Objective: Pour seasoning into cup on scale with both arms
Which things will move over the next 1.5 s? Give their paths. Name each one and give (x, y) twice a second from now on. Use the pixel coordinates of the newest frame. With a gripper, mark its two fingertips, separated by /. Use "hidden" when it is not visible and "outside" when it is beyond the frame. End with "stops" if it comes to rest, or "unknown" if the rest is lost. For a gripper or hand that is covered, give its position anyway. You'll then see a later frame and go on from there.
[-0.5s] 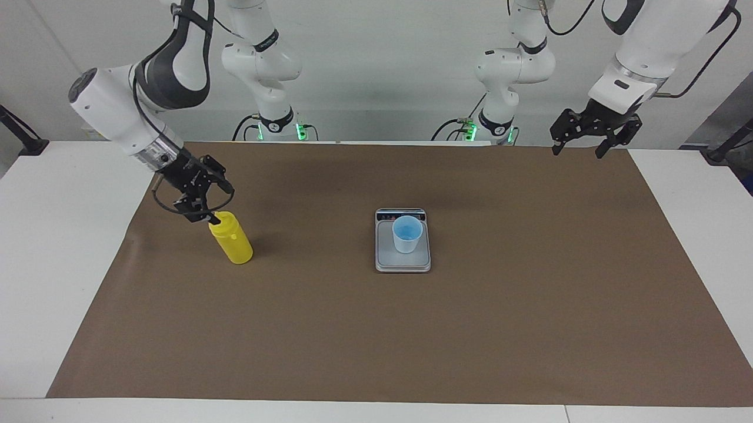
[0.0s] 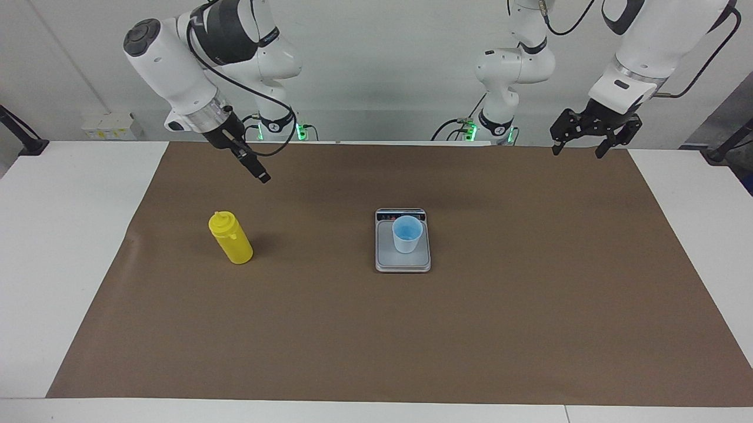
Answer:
robot's right gripper: (252, 161)/(267, 179) (225, 153)/(260, 159) (208, 140)/(247, 148) (208, 152)/(246, 159)

